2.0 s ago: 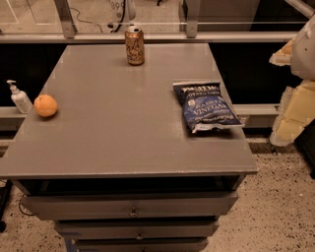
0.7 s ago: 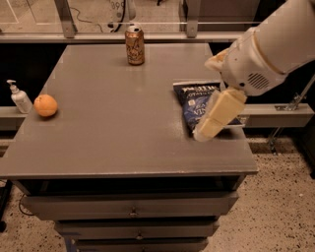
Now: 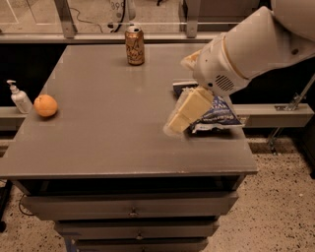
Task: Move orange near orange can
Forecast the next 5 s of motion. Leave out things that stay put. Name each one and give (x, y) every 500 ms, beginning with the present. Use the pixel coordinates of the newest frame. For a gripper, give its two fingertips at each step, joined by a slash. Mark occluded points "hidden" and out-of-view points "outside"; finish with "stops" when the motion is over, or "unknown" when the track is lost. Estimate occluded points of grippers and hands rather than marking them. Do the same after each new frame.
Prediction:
robot gripper: (166, 132)/(181, 63) (156, 130)/(172, 63) (122, 127)/(145, 68) (89, 119)/(117, 65) (62, 117)/(92, 66) (46, 117)/(77, 67) (35, 120)/(67, 71) (31, 122)/(59, 78) (26, 123)/(52, 84) (27, 116)/(40, 95) (35, 110)/(45, 94)

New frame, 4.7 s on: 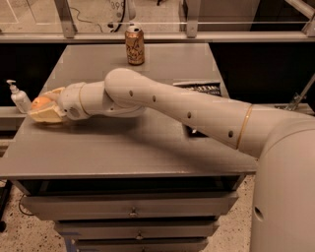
orange fruit: (43, 107) (53, 102) (70, 94) (85, 86) (109, 73) (138, 58) (159, 48) (164, 49) (164, 51) (160, 52) (156, 53)
robot gripper: (28, 114)/(38, 97) (38, 107)/(49, 92) (55, 99)/(66, 84) (71, 91)/(82, 76) (95, 79)/(106, 63) (124, 65)/(135, 48) (145, 55)/(157, 38) (151, 54)/(161, 39) (152, 55)/(162, 42) (149, 56)/(158, 45) (145, 57)/(154, 46)

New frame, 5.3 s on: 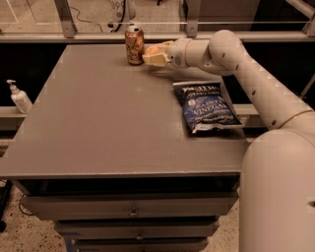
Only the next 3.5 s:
robot gripper: (142, 57)/(151, 47) (140, 58)/(149, 47) (140, 58)/(149, 47) (139, 62)/(154, 45) (138, 67)/(160, 42) (141, 69)/(168, 38) (154, 66)/(180, 32) (176, 59)/(204, 21)

